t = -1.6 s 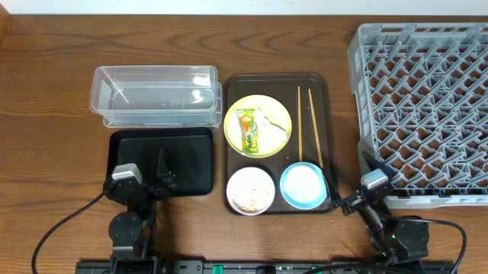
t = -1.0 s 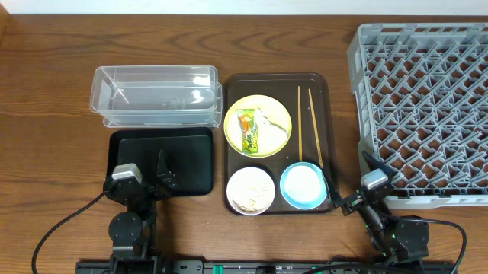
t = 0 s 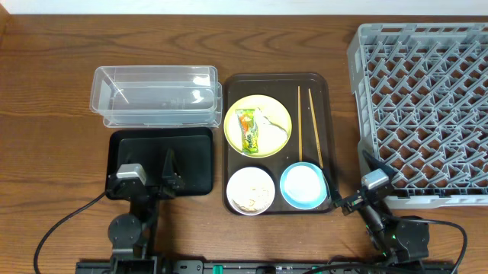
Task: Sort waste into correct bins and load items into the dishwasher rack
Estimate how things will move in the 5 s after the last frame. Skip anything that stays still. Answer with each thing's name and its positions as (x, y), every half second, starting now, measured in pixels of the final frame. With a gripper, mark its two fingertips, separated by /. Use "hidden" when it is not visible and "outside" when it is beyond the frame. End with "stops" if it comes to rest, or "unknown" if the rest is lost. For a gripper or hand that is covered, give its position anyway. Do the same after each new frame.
white cup: (303, 184) (303, 184) (303, 184) (303, 184) (303, 184) (303, 184) (292, 163) (281, 141) (274, 132) (272, 130) (302, 129)
left gripper: (122, 151)/(169, 148) (161, 138)/(190, 139) (201, 125)/(212, 129) (246, 130)/(242, 141) (299, 164)/(288, 186) (300, 166)/(291, 184) (283, 150)/(277, 163) (266, 134)/(264, 141) (254, 125)/(254, 130) stops
right gripper: (323, 174)/(363, 151) (329, 173)/(348, 146) (334, 172)/(332, 141) (340, 171)/(327, 138) (344, 169)/(335, 137) (344, 169)/(335, 136) (328, 159)/(333, 128) (312, 148)/(330, 120) (287, 151)/(306, 118) (276, 150)/(296, 119) (303, 147)/(324, 121)

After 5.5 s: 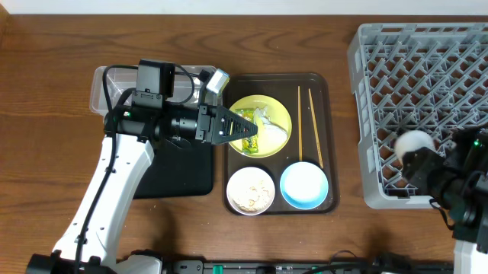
white cup: (415, 148) (406, 164) (397, 180) stops
green snack wrapper: (247, 131) (247, 131) (247, 131) (247, 131) (247, 131) (247, 131) (246, 130) (229, 114) (186, 95) (181, 97) (180, 97)
left gripper: (258, 127)/(258, 132) (258, 128)/(258, 132) (258, 129)/(258, 133) (261, 125)/(261, 129) (267, 122)/(267, 131) (259, 114)/(259, 134) (250, 119)/(250, 132) (233, 106)/(233, 114) (207, 93)/(207, 105) (268, 109)/(266, 128) (277, 120)/(273, 136)
right gripper: (404, 161)/(429, 142) (395, 162)/(419, 157) (386, 163)/(410, 172) (377, 165)/(361, 138) stops

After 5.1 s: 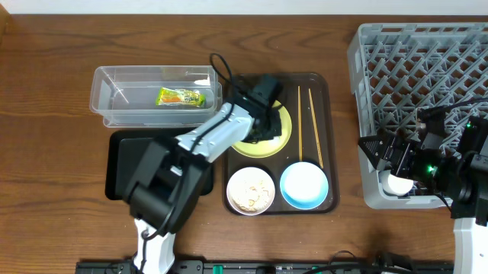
crumpled white tissue: (271, 127) (213, 112) hidden (172, 114) stops
pale pink bowl: (251, 191) (251, 191) (251, 191) (251, 191) (250, 191) (250, 191) (249, 191) (247, 191) (241, 175) (220, 157) (202, 151)
leftover rice: (251, 194) (251, 194) (251, 194) (251, 194) (250, 194) (250, 194) (249, 194) (247, 194) (241, 179) hidden hidden
left gripper: (276, 122)/(271, 137) (222, 101)/(217, 113) (218, 102)/(215, 121) (254, 142)/(247, 161) (271, 172)/(261, 183) (274, 184)/(263, 190) (276, 193)/(265, 195) (273, 193)/(265, 194) (267, 178)/(260, 179) (239, 153)/(234, 156) (211, 142)/(209, 147)

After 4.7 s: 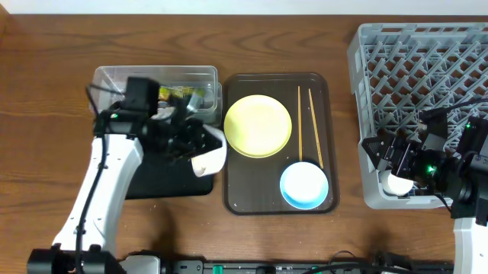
pale pink bowl: (207, 151) (199, 151) (193, 149) (191, 148) (192, 150) (206, 161) (229, 176) (246, 188) (250, 187) stops
left gripper: (221, 142)/(219, 147) (204, 142)/(202, 147) (193, 141)/(191, 146) (191, 140)/(190, 144) (192, 141)/(190, 145) (213, 154)/(210, 158) (245, 175)/(240, 177) (273, 192)/(264, 193) (287, 181)/(270, 186) (265, 163)/(249, 175) (156, 152)/(204, 155)

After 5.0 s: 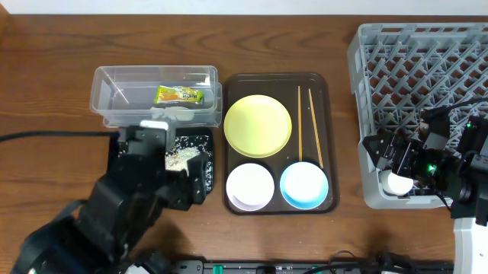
left gripper: (156, 152)/(204, 155) (141, 152)/(194, 154) (136, 128)/(185, 126) (147, 138)/(195, 143) (152, 147)/(199, 154) (156, 154)/(200, 160) stops
right gripper: (378, 167)/(363, 139) (378, 167)/(363, 139) (378, 167)/(363, 139) (378, 167)/(363, 139) (378, 167)/(363, 139) (378, 167)/(363, 139) (378, 167)/(363, 139) (378, 167)/(363, 139) (378, 167)/(363, 139) (336, 181)/(323, 155) (315, 185)/(310, 163)

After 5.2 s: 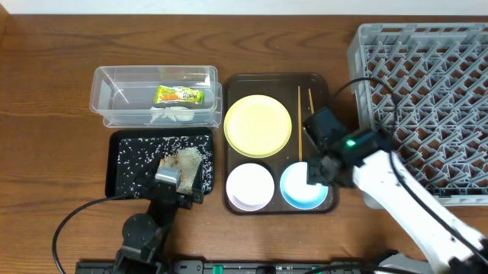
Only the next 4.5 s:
wooden chopstick: (300, 124) (300, 124) (300, 124) (300, 124) (300, 124) (300, 124) (300, 124) (300, 124) (300, 125) (335, 104)
right gripper: (312, 183)/(312, 164) (314, 195)/(323, 186) (316, 190)/(325, 183) (316, 192)/(325, 186) (316, 193)/(325, 187) (316, 187)/(323, 177) (309, 162)/(314, 147) (297, 140)/(307, 134) (297, 138)/(303, 136) (332, 121)/(338, 120)

